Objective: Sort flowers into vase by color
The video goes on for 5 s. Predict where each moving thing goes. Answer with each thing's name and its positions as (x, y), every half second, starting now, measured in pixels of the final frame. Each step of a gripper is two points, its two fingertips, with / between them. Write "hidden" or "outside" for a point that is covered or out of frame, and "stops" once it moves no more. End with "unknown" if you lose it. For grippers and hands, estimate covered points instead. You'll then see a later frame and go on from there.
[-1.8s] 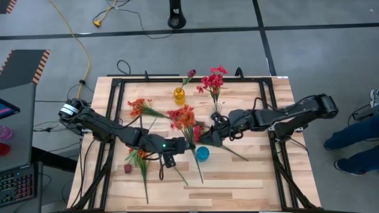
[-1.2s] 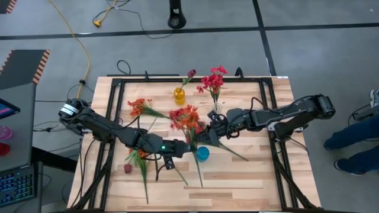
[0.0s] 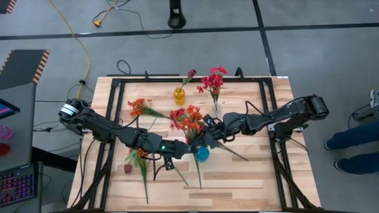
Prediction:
orange flower bunch: (191, 129) (191, 127) (198, 122) (220, 117) (231, 126) (227, 138) (221, 144) (215, 147) (213, 147) stops
robot's left gripper: (197, 150)/(197, 150) (197, 149)/(197, 150) (198, 143)/(196, 148) (195, 138)/(194, 143) stops
robot's right gripper: (189, 144)/(189, 142) (189, 143)/(189, 143) (192, 138)/(192, 137) (214, 129)/(214, 128) (220, 137)/(220, 136) (213, 142)/(213, 141) (209, 145)/(209, 144) (205, 149)/(205, 148) (203, 152)/(203, 150) (202, 153)/(203, 149) (202, 156)/(203, 146)

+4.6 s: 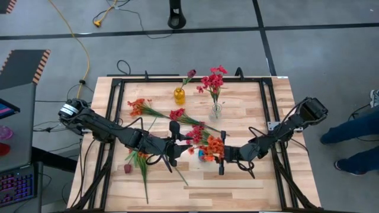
orange flower bunch: (211, 148) (212, 147) (216, 149) (218, 153) stops
red flower bunch: (208, 140) (208, 140) (208, 140) (208, 140) (208, 140) (208, 140) (207, 140) (207, 140) (209, 136) (205, 124) (214, 115)
red flower bunch: (186, 119) (186, 119) (186, 119) (186, 119) (186, 119) (186, 119) (186, 119) (186, 119) (189, 121) (195, 123) (195, 123)
robot's right gripper: (202, 154)/(203, 148) (203, 156)/(204, 146) (209, 153)/(210, 143) (219, 151)/(221, 141) (223, 151)/(225, 143) (221, 149)/(224, 141) (222, 147)/(223, 143) (223, 146)/(224, 146) (226, 143)/(226, 142) (228, 134)/(228, 133) (229, 129)/(229, 128)

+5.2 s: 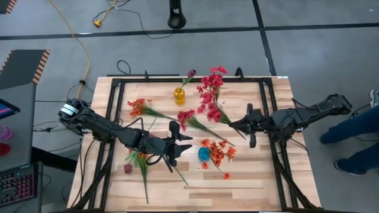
red flower bunch: (218, 112) (228, 109) (228, 106) (244, 99) (239, 99) (231, 98) (223, 97) (215, 96) (212, 94) (212, 92) (209, 90)
robot's right gripper: (230, 125)/(230, 125) (231, 114)/(231, 114) (224, 109)/(224, 108) (234, 103)/(234, 103) (226, 102)/(226, 102) (221, 101)/(221, 101) (219, 102)/(219, 101) (217, 103)/(217, 102) (216, 101)/(216, 100) (217, 98)/(218, 95) (215, 101)/(219, 94)

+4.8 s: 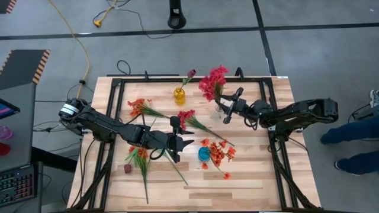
robot's left gripper: (194, 134)/(194, 140) (194, 134)/(194, 140) (194, 134)/(194, 140) (194, 133)/(194, 140) (187, 136)/(189, 142) (170, 146)/(174, 149) (162, 157)/(167, 157) (163, 155)/(168, 154) (163, 155)/(168, 153) stops
robot's right gripper: (215, 100)/(218, 95) (214, 103)/(218, 95) (214, 106)/(217, 98) (212, 113)/(215, 105) (212, 115)/(214, 107) stops

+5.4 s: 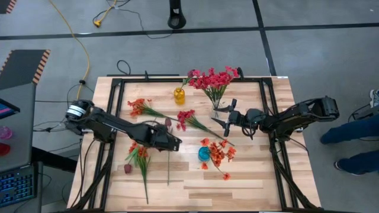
purple tulip: (169, 144) (168, 106) (172, 73) (168, 62) (166, 59) (167, 64) (169, 70) (169, 73) (168, 77) stops
robot's left gripper: (169, 145)/(169, 145) (169, 112)/(169, 112) (174, 79)/(174, 79) (169, 62)/(169, 62) (169, 66)/(169, 66) (169, 70)/(169, 70) (172, 74)/(173, 75) (171, 74)/(176, 79) (168, 76)/(174, 82) (159, 77)/(165, 83) (148, 94)/(155, 95)

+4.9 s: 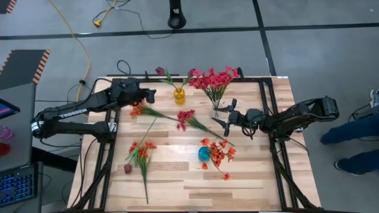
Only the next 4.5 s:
orange flower bunch: (146, 110) (146, 110) (146, 110) (146, 110) (147, 108) (147, 100) (146, 93) (153, 92) (168, 100) (183, 107)
robot's left gripper: (149, 89)/(156, 91) (146, 111)/(153, 107) (149, 117)/(156, 112) (149, 116)/(155, 111) (151, 116)/(154, 114) (153, 114)/(153, 114) (151, 102)/(151, 101) (147, 90)/(148, 90) (163, 100)/(164, 100) (188, 117)/(188, 117)

